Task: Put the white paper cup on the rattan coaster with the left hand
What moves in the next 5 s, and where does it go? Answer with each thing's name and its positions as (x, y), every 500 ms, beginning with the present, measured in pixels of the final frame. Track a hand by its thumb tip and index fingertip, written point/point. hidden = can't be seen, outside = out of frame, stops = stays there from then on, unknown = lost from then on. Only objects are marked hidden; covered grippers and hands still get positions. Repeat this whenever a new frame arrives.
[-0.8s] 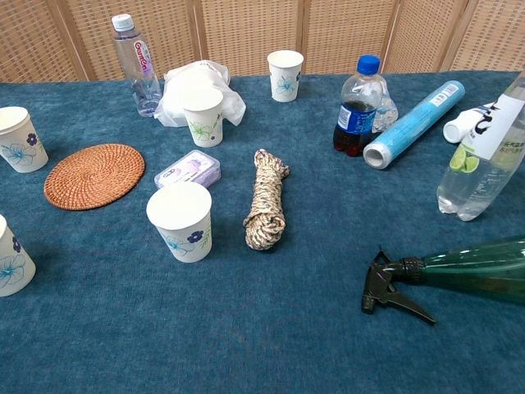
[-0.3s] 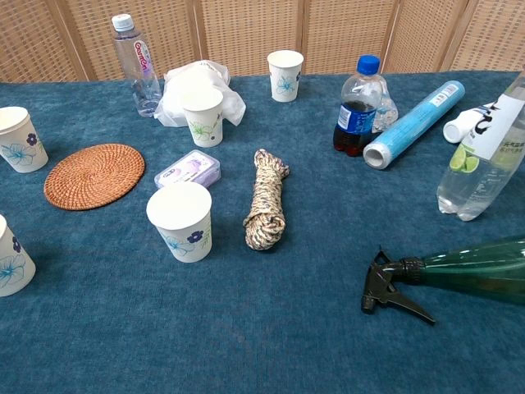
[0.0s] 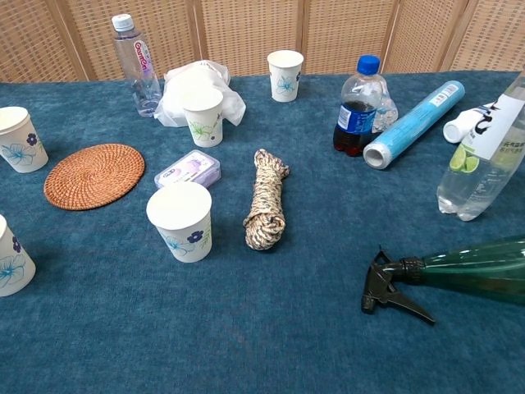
white paper cup with blue flowers: (7, 258) (7, 258) (7, 258) (7, 258) (7, 258) (7, 258) (7, 258) (4, 258) (3, 212) (10, 162) (44, 144)
left five-fingered robot hand: outside outside outside outside outside outside (0, 250)/(25, 181) (0, 262)/(39, 192) (0, 220)/(33, 148) (10, 173)/(34, 100) (55, 155)/(77, 94)

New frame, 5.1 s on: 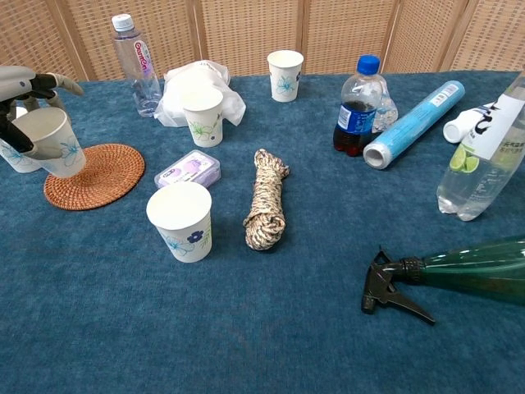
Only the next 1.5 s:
white paper cup with blue flowers: (49, 142) (68, 151) stops
left five-fingered robot hand: (62, 154)/(82, 94) (76, 163)/(96, 105) (81, 155)/(98, 89) (23, 118)/(41, 62)

